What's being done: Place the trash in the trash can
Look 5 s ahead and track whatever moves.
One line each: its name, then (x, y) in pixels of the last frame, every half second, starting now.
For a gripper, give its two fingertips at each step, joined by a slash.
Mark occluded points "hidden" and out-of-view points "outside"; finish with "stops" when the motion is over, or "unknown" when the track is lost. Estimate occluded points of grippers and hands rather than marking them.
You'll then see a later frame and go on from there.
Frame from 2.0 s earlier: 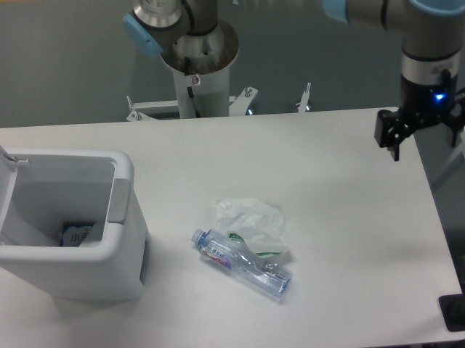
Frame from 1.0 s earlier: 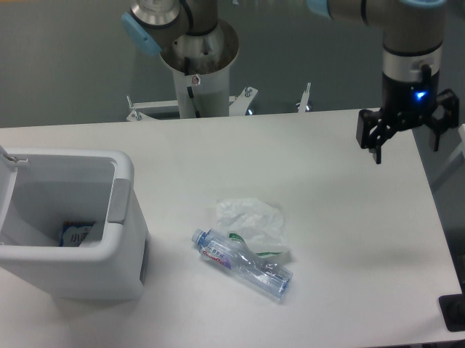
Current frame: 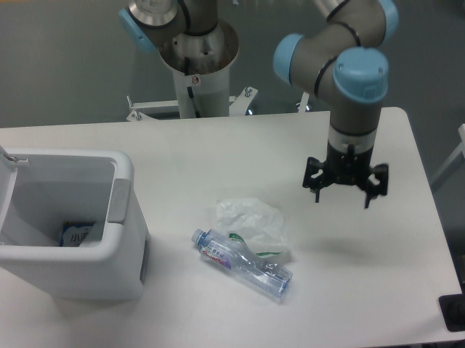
white plastic wrapper: (252, 228) (252, 228) (252, 228) (252, 228) (256, 228) (272, 231) (288, 233) (295, 216) (218, 191) (77, 159) (53, 178)
clear plastic bottle: (243, 264) (243, 264) (243, 264) (243, 264) (246, 266) (260, 274) (274, 283) (271, 288) stops
gripper: (366, 201)/(320, 198) (340, 231)/(302, 212) (318, 260)/(284, 237) (300, 264)/(268, 240) (283, 253)/(270, 244) (281, 244)/(281, 244) (318, 211)/(318, 211) (336, 163)/(336, 163) (258, 136)/(258, 136) (137, 118)/(137, 118) (96, 154)/(96, 154)

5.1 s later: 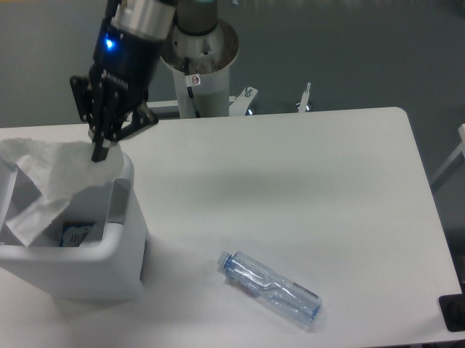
white plastic wrapper: (52, 181) (49, 204) (62, 218) (73, 228) stops
gripper: (98, 161)/(98, 161) (94, 180)/(94, 180) (101, 182)/(63, 154) (200, 172)/(142, 156) (306, 212)/(262, 218) (338, 255)/(305, 273) (344, 270)/(314, 292) (331, 284)/(301, 306) (325, 291)/(295, 312) (321, 292)/(291, 314) (322, 294)/(293, 315)

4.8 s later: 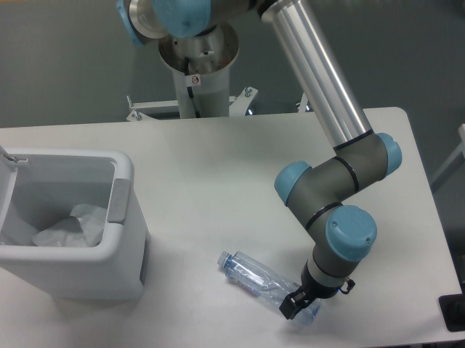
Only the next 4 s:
clear plastic bottle: (271, 288) (269, 289) (272, 286) (281, 290) (310, 297) (290, 269) (188, 212) (63, 181) (52, 187)
gripper: (321, 293)/(291, 314) (320, 298)/(293, 317) (311, 301)/(290, 316) (317, 300)/(294, 315) (356, 286)/(327, 301) (336, 242)/(301, 251) (230, 173)/(182, 174) (81, 151)/(33, 143) (65, 146)/(10, 134)

